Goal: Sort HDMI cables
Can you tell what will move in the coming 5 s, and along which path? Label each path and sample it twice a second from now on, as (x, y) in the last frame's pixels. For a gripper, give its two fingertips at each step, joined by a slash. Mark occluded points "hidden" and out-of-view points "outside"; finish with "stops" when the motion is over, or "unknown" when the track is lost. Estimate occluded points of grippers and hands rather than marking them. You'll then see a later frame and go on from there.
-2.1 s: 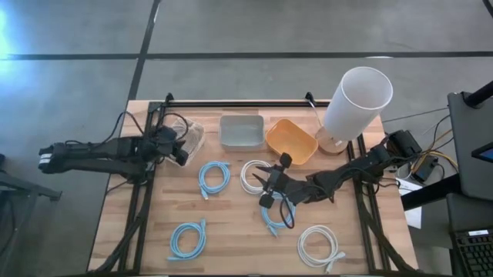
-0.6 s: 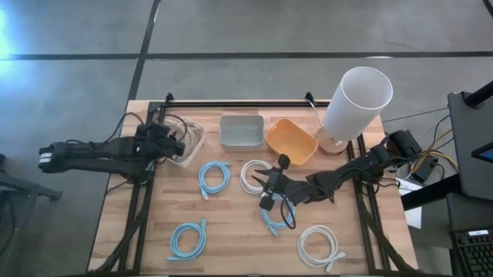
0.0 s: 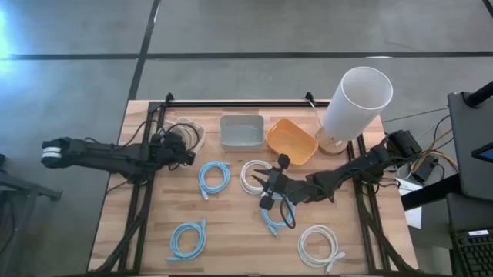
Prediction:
blue coiled cable: (213, 178) (213, 178) (213, 178) (213, 178) (213, 178) (213, 178) (214, 176) (218, 169) (229, 151) (240, 128) (238, 120)
robot's left gripper: (184, 142)/(186, 143) (191, 144)/(193, 145) (205, 141)/(207, 142) (220, 151)/(221, 153) (224, 159)/(226, 166) (223, 177)/(224, 184) (223, 180)/(225, 186) (226, 179)/(227, 180) (234, 160)/(235, 161) (245, 137)/(245, 138) (245, 129)/(245, 130)

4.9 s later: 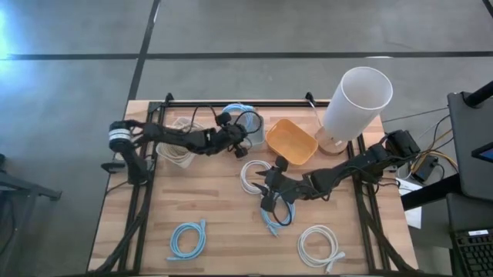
blue coiled cable: (188, 240) (188, 240) (188, 240) (188, 240) (188, 240) (188, 240) (188, 240) (188, 240) (196, 234) (214, 214) (231, 181)
robot's left gripper: (244, 129)/(245, 130) (245, 129)/(246, 131) (247, 123)/(249, 128) (246, 130)/(248, 135) (237, 162)/(237, 168) (208, 195)/(207, 201) (196, 224)/(195, 230) (194, 228)/(193, 234) (197, 222)/(197, 225) (217, 204)/(217, 204) (236, 158)/(236, 158)
robot's right gripper: (253, 183)/(256, 174) (253, 183)/(257, 174) (254, 183)/(257, 174) (254, 183)/(257, 174) (254, 194)/(256, 185) stops

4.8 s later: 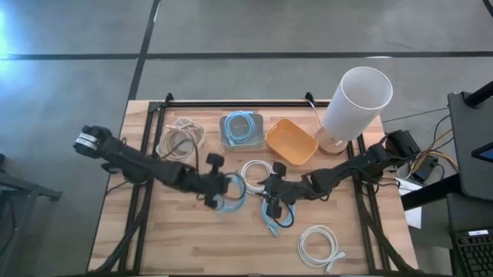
blue coiled cable: (229, 192) (233, 164) (238, 135) (239, 125) (238, 126) (237, 128) (236, 127) (243, 128) stops
robot's left gripper: (230, 180)/(230, 180) (234, 130)/(234, 130) (239, 111)/(239, 111) (240, 109)/(240, 109) (239, 112)/(239, 113) (238, 119)/(237, 119) (235, 116)/(235, 118) (232, 109)/(233, 115) (244, 125)/(246, 131) stops
robot's right gripper: (256, 193)/(258, 185) (256, 192)/(257, 186) (256, 192)/(257, 186) (256, 192)/(258, 186) (256, 192)/(258, 186) (256, 192)/(258, 186) (256, 192)/(258, 186) (256, 192)/(258, 185) (270, 197)/(272, 187) (280, 200)/(283, 191) (277, 197)/(280, 189)

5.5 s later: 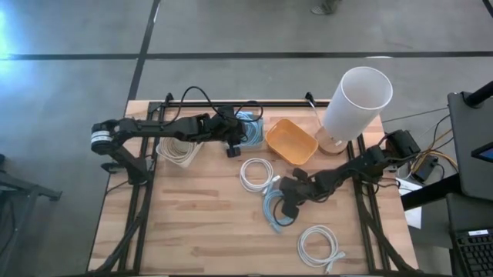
blue coiled cable: (280, 209) (275, 205) (267, 178) (267, 174) (267, 171) (265, 169) (264, 166) (264, 164) (259, 152) (249, 124) (247, 125)
robot's left gripper: (244, 128)/(245, 134) (252, 150)/(252, 156) (254, 167)/(254, 173) (251, 162)/(252, 167) (254, 163)/(255, 169) (257, 165)/(258, 171) (259, 165)/(259, 168) (259, 165)/(259, 166) (254, 154)/(254, 155) (244, 125)/(244, 126) (240, 127)/(240, 128)
robot's right gripper: (281, 197)/(283, 193) (277, 192)/(277, 191) (275, 164)/(276, 163) (277, 160)/(277, 160) (278, 158)/(278, 157) (276, 156)/(277, 156) (274, 156)/(275, 155) (271, 163)/(276, 157) (271, 164)/(277, 157) (273, 166)/(278, 160) (274, 166)/(279, 161)

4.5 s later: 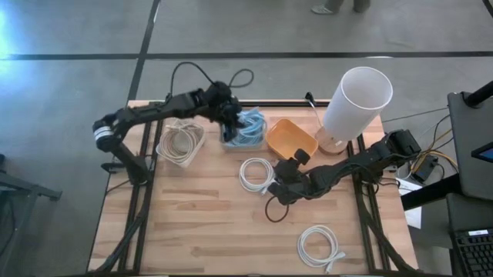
robot's left gripper: (244, 124)/(244, 125) (240, 126)/(240, 127) (239, 130)/(239, 131) (238, 129)/(238, 132) (231, 114)/(233, 119) (231, 120)/(233, 125) (232, 117)/(235, 123) (236, 115)/(239, 122) (237, 120)/(239, 127) stops
robot's right gripper: (274, 166)/(278, 160) (274, 166)/(279, 161) (274, 166)/(279, 161) (274, 167)/(278, 161) (274, 167)/(278, 161) (274, 166)/(278, 161) (271, 171)/(275, 164) (249, 183)/(252, 175) (244, 190)/(246, 182) (244, 187)/(245, 182) (248, 188)/(248, 186)

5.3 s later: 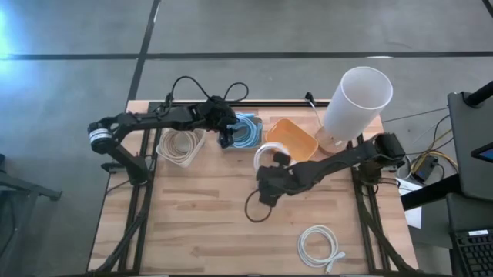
white coiled cable: (273, 160) (290, 141) (295, 137) (294, 140) (287, 149) stops
white coiled cable: (319, 247) (319, 247) (319, 247) (319, 247) (319, 247) (319, 247) (318, 247) (316, 249) (313, 250) (299, 233) (280, 191)
robot's left gripper: (236, 122)/(238, 129) (235, 125)/(237, 133) (241, 131)/(242, 138) stops
robot's right gripper: (263, 176)/(264, 174) (279, 155)/(280, 154) (283, 148)/(284, 147) (283, 150)/(286, 146) (273, 158)/(276, 153) (282, 177)/(284, 172) (313, 234)/(316, 227) (312, 233)/(316, 225) (316, 234)/(319, 228) (309, 229)/(309, 229) (293, 180)/(293, 179)

